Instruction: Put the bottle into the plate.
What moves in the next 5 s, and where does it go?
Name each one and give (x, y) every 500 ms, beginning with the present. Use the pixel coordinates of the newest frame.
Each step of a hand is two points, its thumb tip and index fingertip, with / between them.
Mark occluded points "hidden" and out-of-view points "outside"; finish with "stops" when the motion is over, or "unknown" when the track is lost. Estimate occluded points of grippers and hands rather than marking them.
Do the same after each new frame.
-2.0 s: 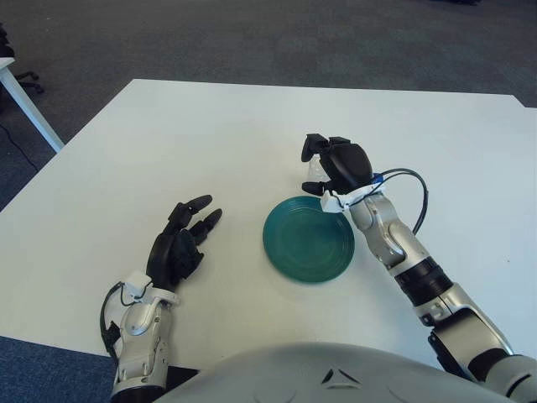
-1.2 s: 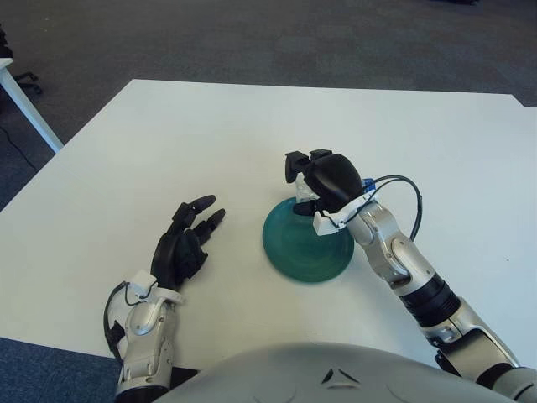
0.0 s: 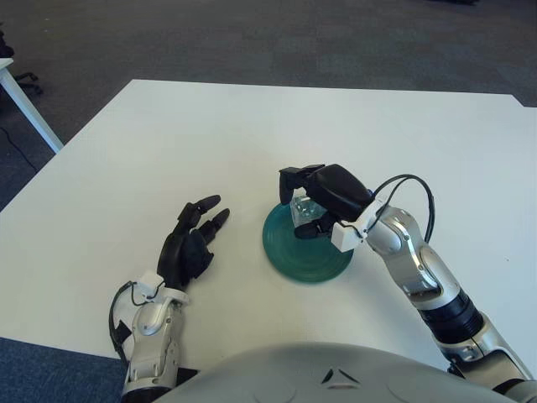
clear plastic bottle with blue cap: (328, 204) (317, 218) (310, 231) (313, 232) (328, 230) (332, 231) (337, 234) (341, 235) (345, 236) (349, 236) (353, 235)
green plate: (308, 239) (308, 239) (308, 239) (308, 239) (308, 239) (311, 240) (317, 239) (321, 238) (326, 238) (330, 237) (334, 236)
left robot hand: (195, 231)/(220, 197) (197, 232)/(222, 198) (197, 232)/(222, 198) (198, 233)/(222, 198) (196, 235)/(221, 200) (195, 237)/(220, 200) (196, 238)/(221, 201) (200, 238)/(224, 201) (204, 238)/(227, 201) (207, 238)/(230, 201) (209, 239)/(231, 201)
right robot hand: (295, 233)/(284, 203) (289, 243)/(279, 212) (279, 260)/(270, 224) (279, 260)/(273, 226) (290, 258)/(284, 227) (295, 255)/(289, 227) (301, 254)/(295, 227) (303, 255)/(299, 225) (303, 258)/(300, 223) (306, 259)/(300, 215) (314, 256)/(302, 199)

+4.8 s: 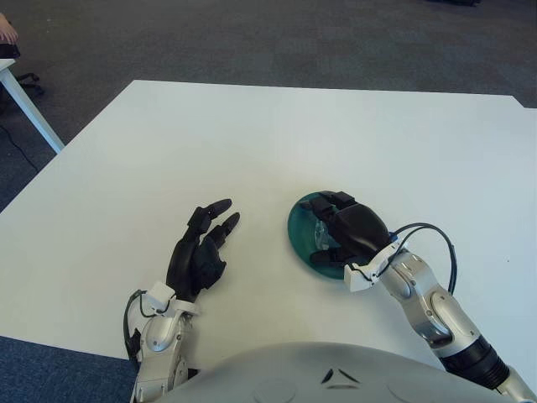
left robot hand: (208, 238)/(231, 201) (210, 239)/(232, 202) (212, 239)/(233, 203) (212, 237)/(233, 202) (212, 236)/(233, 202) (207, 234)/(228, 199) (200, 230)/(222, 197) (190, 227)/(215, 194) (180, 224)/(206, 192) (172, 223)/(201, 190) (167, 221)/(196, 189)
right robot hand: (311, 258)/(300, 204) (319, 254)/(305, 191) (323, 253)/(306, 191) (331, 243)/(312, 180) (364, 211)/(344, 148) (398, 180)/(397, 123) (421, 169)/(430, 127) (425, 172)/(431, 144) (418, 178)/(419, 151) (412, 185)/(411, 159) (397, 193)/(394, 168)

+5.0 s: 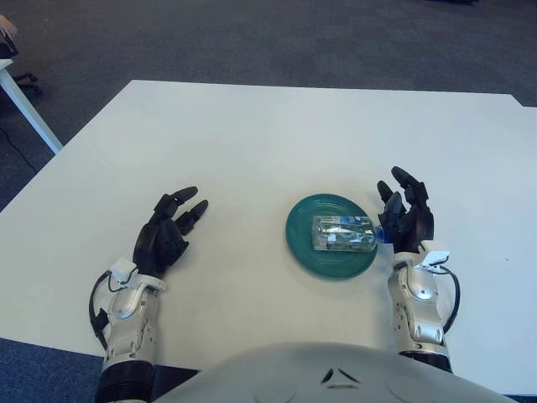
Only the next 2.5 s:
right robot hand: (397, 193)/(394, 168) (390, 204)/(391, 184) (399, 206)/(400, 189) (404, 207)/(403, 191) (408, 208)/(406, 192) (410, 208)/(408, 193)

